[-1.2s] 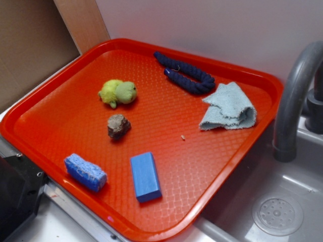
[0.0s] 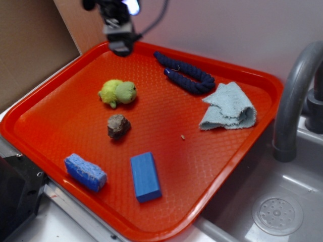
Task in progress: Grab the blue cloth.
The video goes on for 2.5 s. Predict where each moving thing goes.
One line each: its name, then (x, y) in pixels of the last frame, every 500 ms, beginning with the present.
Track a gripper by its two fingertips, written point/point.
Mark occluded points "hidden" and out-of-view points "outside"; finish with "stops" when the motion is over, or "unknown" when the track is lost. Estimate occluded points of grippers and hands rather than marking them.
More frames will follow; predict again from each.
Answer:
light blue cloth: (230, 108) (230, 108) (230, 108) (230, 108) (238, 109) (239, 110)
robot's right gripper: (132, 13)/(129, 44) (196, 28)/(177, 60) (234, 55)/(199, 80) (255, 80)/(219, 101) (260, 98)/(230, 114) (253, 103)/(240, 112)

